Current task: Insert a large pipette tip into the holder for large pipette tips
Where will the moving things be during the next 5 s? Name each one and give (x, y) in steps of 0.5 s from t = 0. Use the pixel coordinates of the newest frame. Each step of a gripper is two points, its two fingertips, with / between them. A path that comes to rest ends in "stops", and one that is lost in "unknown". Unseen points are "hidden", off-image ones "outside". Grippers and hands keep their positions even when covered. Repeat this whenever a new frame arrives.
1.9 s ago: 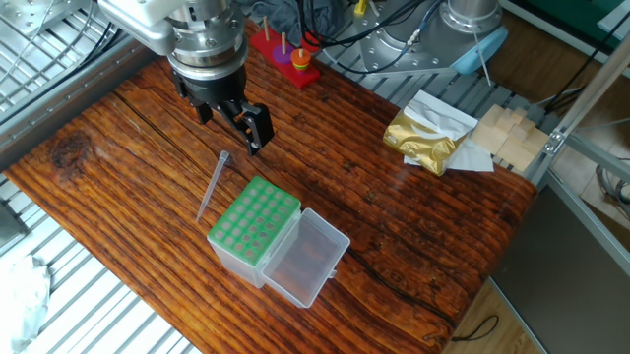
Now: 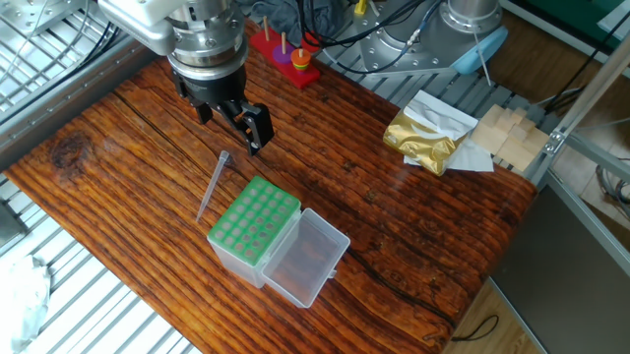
gripper: (252, 146)/(209, 118) (252, 146)/(209, 118) (252, 146)/(209, 118) (252, 146)/(209, 118) (219, 160)/(218, 160) (213, 169)/(212, 169) (208, 168)/(208, 168) (203, 153)/(203, 152) (205, 140)/(205, 139) (210, 136)/(210, 135) (205, 129)/(204, 129)

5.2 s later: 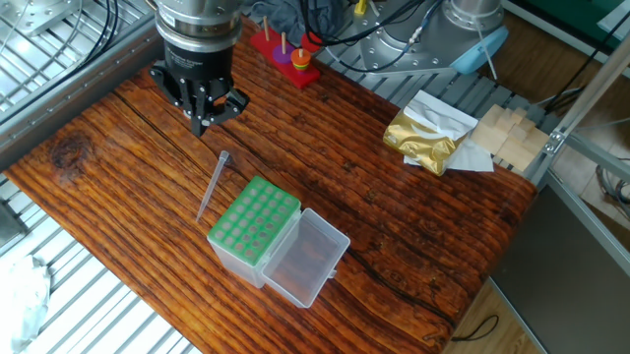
gripper: (200, 128)/(200, 127) (198, 127)/(197, 127) (210, 137)/(209, 136) (193, 163)/(193, 163) (173, 185)/(172, 185) (181, 184)/(180, 183) (183, 179)/(182, 178) (185, 178)/(184, 178) (183, 172)/(182, 172) (186, 143)/(186, 143) (199, 119)/(199, 119)

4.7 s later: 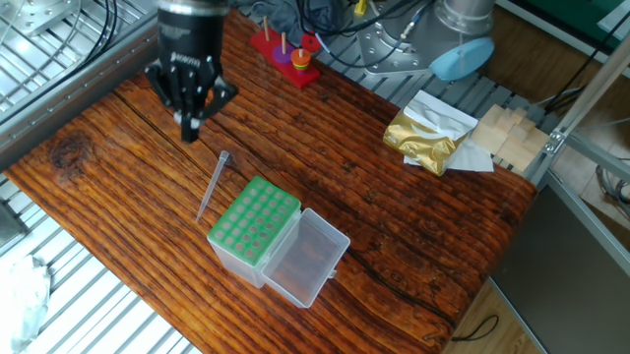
gripper: (188, 138)/(188, 138) (202, 116)/(201, 116) (209, 108)/(209, 108) (216, 103)/(215, 103) (215, 98)/(214, 98) (214, 98)/(214, 98) (205, 109)/(204, 109) (195, 130)/(194, 130) (191, 139)/(191, 139) (196, 139)/(196, 139) (200, 137)/(200, 137)

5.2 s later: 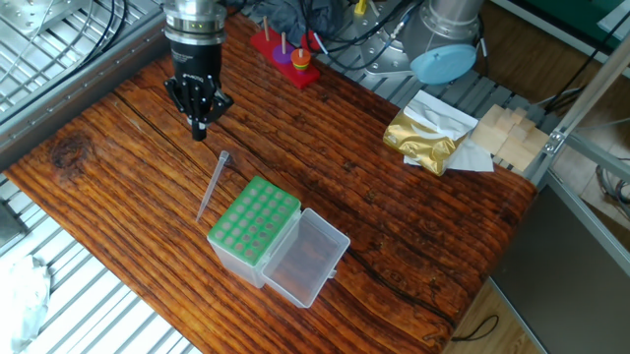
gripper: (200, 138)/(200, 138) (197, 143)/(197, 143) (191, 164)/(191, 164) (201, 179)/(201, 179) (208, 175)/(208, 175) (207, 176)/(206, 175) (215, 174)/(215, 173) (211, 172)/(211, 172) (208, 166)/(207, 166) (212, 163)/(211, 163) (219, 162)/(218, 161)

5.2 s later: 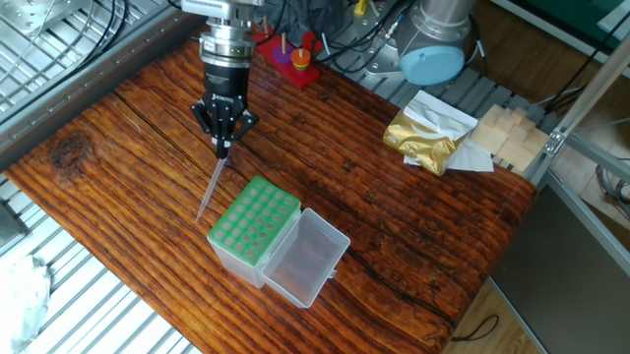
gripper: (221, 159)/(220, 159) (218, 152)/(217, 152) (210, 152)/(209, 151) (213, 156)/(212, 156) (218, 161)/(217, 161) (222, 162)/(216, 160) (227, 163)/(212, 159) (232, 163)/(211, 158) (230, 163)/(210, 158) (224, 161)/(207, 157) (222, 162)/(207, 158)

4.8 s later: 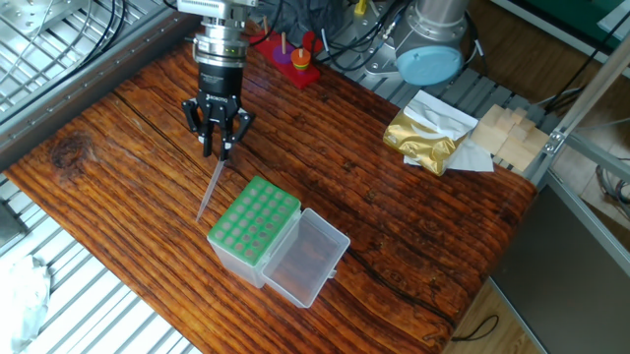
large translucent pipette tip: (213, 184) (213, 184) (211, 184) (209, 184) (204, 183) (200, 183) (192, 181) (195, 174) (197, 160) (194, 135) (186, 121)
gripper: (223, 161)/(206, 157) (222, 163)/(209, 160) (221, 165)/(210, 162) (220, 166)/(209, 163) (215, 167)/(210, 165) (212, 165)/(212, 165) (209, 166)/(208, 166) (202, 157)/(201, 156) (214, 145)/(214, 145) (209, 116)/(209, 115) (202, 101)/(201, 100)

